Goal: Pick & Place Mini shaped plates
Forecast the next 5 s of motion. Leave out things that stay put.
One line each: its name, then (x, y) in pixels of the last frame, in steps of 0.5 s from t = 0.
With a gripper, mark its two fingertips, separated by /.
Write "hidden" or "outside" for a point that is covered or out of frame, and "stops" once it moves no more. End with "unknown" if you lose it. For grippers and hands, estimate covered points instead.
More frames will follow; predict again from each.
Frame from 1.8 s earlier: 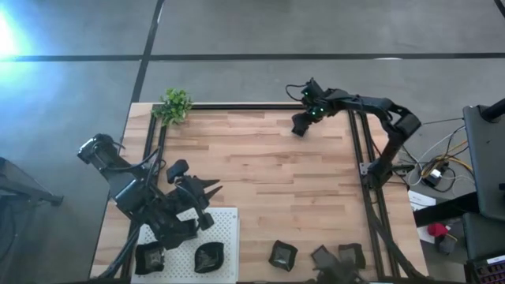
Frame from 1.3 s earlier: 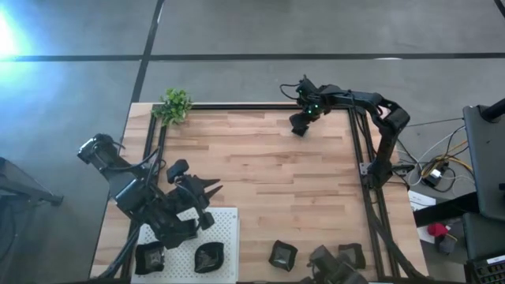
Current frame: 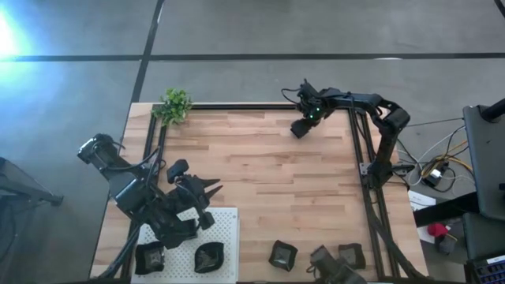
small black square plate: (300, 129) (299, 128) (298, 115) (286, 114) (266, 126) (251, 137) (251, 136) (251, 136) (251, 136) (246, 140) (219, 177)
robot's left gripper: (220, 180)/(222, 184) (220, 180)/(222, 185) (222, 165)/(225, 169) (229, 147)/(232, 151) (243, 142)/(245, 146) (246, 137)/(249, 141) (243, 128)/(246, 132) (247, 128)/(249, 131) (248, 129)/(248, 129) (243, 131)/(243, 131) (215, 167)/(215, 167)
robot's right gripper: (301, 130)/(303, 129) (302, 129)/(302, 129) (301, 113)/(301, 113) (296, 107)/(296, 107) (271, 128)/(271, 128) (257, 133)/(257, 133) (258, 132)/(258, 132) (258, 132)/(258, 132) (258, 132)/(258, 132) (260, 133)/(263, 125) (271, 132)/(274, 123)

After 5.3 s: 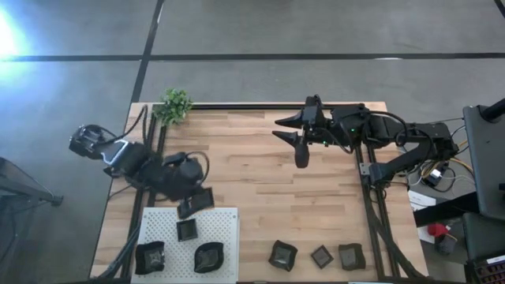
small black square plate: (202, 199) (190, 224) (187, 229) stops
robot's left gripper: (205, 189)/(205, 189) (193, 220)/(193, 220) (186, 224)/(186, 224) (188, 223)/(188, 223) (189, 222)/(189, 225) (187, 220)/(188, 224) (196, 199)/(197, 204) (199, 193)/(200, 198) stops
robot's right gripper: (273, 132)/(275, 124) (273, 135)/(274, 126) (273, 134)/(274, 126) (273, 134)/(274, 126) (273, 134)/(274, 126) (274, 137)/(276, 129) (290, 181)/(289, 174) (294, 212)/(293, 206) (293, 238)/(292, 233) (289, 244)/(288, 241) (288, 248)/(287, 244)

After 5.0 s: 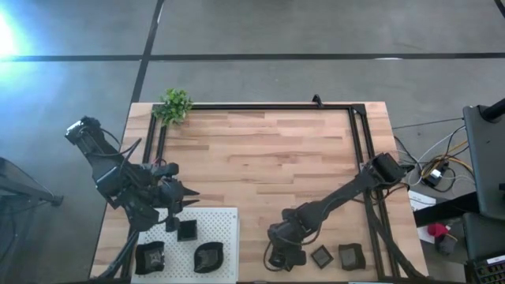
black wavy-edged plate: (282, 256) (282, 257) (278, 240) (264, 193) (251, 160) (248, 150) (247, 148) (247, 147) (246, 146) (243, 148) (219, 174)
robot's left gripper: (199, 194)/(199, 199) (199, 194)/(199, 200) (200, 195)/(200, 200) (205, 189)/(205, 194) (207, 170)/(209, 175) (221, 156)/(224, 160) (230, 147)/(233, 150) (231, 143)/(234, 146) (233, 142)/(234, 142) (234, 141)/(234, 141) (217, 137)/(217, 137)
robot's right gripper: (288, 248)/(287, 244) (288, 249)/(288, 248) (285, 240)/(285, 240) (275, 180)/(275, 180) (257, 157)/(257, 156) (260, 147)/(260, 147) (260, 145)/(260, 145) (259, 145)/(259, 145) (258, 146)/(258, 146) (255, 151)/(259, 146) (253, 167)/(259, 156)

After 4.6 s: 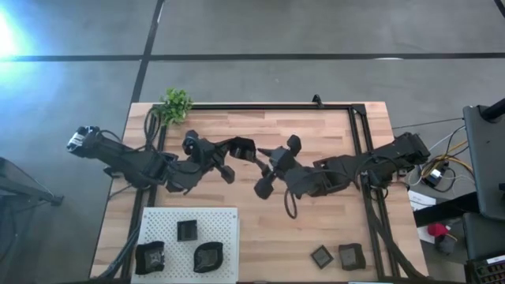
black wavy-edged plate: (242, 148) (213, 180) (183, 211) (160, 239) (148, 258) stops
robot's left gripper: (233, 140)/(233, 140) (214, 143)/(214, 143) (189, 196)/(189, 196) (164, 229)/(163, 229) (156, 247)/(156, 247) (158, 247)/(158, 247) (157, 244)/(157, 244) (156, 243)/(155, 247) (151, 238)/(149, 242) (172, 210)/(171, 215) (185, 184)/(185, 188)
robot's right gripper: (253, 157)/(258, 150) (254, 170)/(260, 158) (256, 169)/(261, 157) (256, 168)/(261, 157) (256, 167)/(262, 155) (256, 166)/(262, 155) (256, 167)/(262, 156) (256, 167)/(262, 156) (261, 173)/(266, 162) (288, 202)/(294, 195) (312, 224)/(319, 218)

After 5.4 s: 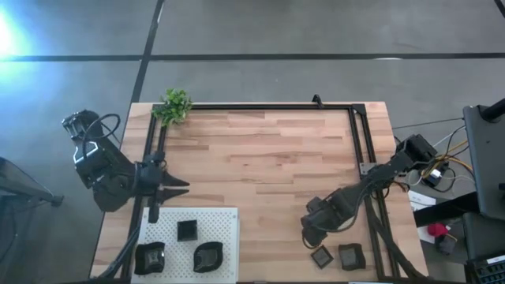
small black square plate: (322, 256) (322, 256) (319, 255) (314, 254) (306, 246) (287, 208) (261, 156) (245, 141) (239, 143) (235, 143) (235, 142)
robot's left gripper: (189, 185)/(189, 190) (190, 186)/(190, 191) (190, 186)/(190, 191) (189, 188)/(189, 193) (189, 180)/(189, 185) (192, 179)/(192, 184) (204, 167)/(206, 172) (208, 146)/(211, 150) (220, 142)/(223, 146) (221, 139)/(224, 143) (224, 138)/(227, 142)
robot's right gripper: (320, 236)/(327, 231) (321, 247)/(327, 242) (319, 253)/(325, 248) (318, 254)/(318, 254) (311, 246)/(311, 246) (290, 198)/(290, 198) (265, 140)/(265, 140) (248, 126)/(248, 126) (238, 133)/(238, 132) stops

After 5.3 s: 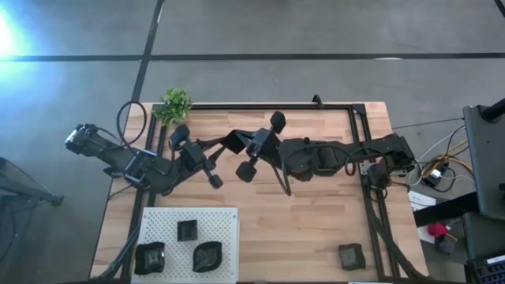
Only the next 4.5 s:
small black square plate: (234, 142) (234, 140) (230, 139) (211, 163) (191, 207) (186, 228) (187, 232) stops
robot's left gripper: (225, 138)/(228, 143) (226, 139)/(226, 139) (221, 135)/(221, 135) (206, 154)/(206, 154) (183, 199)/(183, 199) (184, 224)/(184, 224) (182, 224)/(182, 224) (182, 225)/(182, 225) (182, 223)/(181, 227) (182, 217)/(181, 221)
robot's right gripper: (236, 131)/(236, 131) (235, 131)/(235, 131) (235, 134)/(239, 127) (240, 156)/(246, 144) (241, 160)/(247, 147) (242, 160)/(247, 147) (242, 159)/(248, 146) (243, 159)/(249, 146) (246, 164)/(251, 151) (278, 181)/(282, 172)

